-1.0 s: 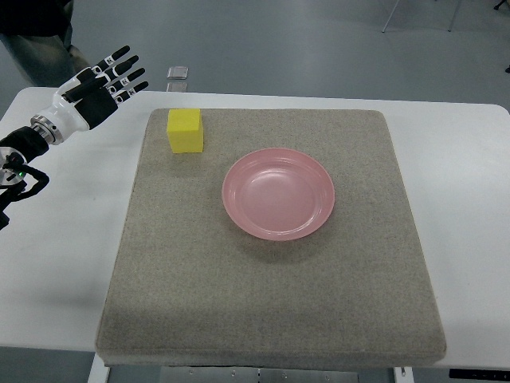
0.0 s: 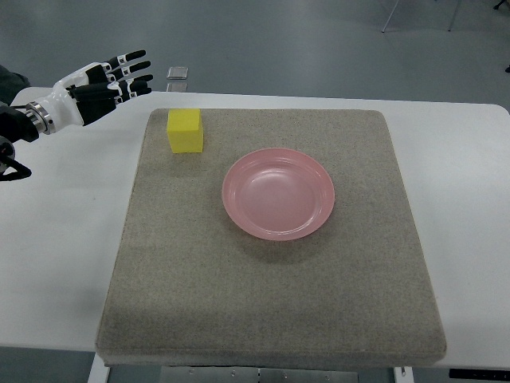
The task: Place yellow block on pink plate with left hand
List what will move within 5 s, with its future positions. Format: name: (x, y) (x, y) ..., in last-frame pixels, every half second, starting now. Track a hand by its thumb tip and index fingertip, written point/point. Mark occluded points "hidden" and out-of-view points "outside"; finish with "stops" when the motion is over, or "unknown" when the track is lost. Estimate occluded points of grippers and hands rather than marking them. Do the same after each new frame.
yellow block: (185, 131) (185, 131) (185, 131) (185, 131) (193, 133) (213, 139) (233, 153) (253, 178) (265, 194) stops
black and white robot hand: (147, 85)/(144, 53) (154, 122)/(165, 68) (162, 150)/(186, 96) (179, 155)/(203, 106) (191, 153)/(214, 112) (212, 156)/(236, 122) (229, 166)/(259, 132) (241, 188)/(283, 142) (247, 179)/(284, 117) (204, 116)/(216, 64) (147, 53)/(139, 20)

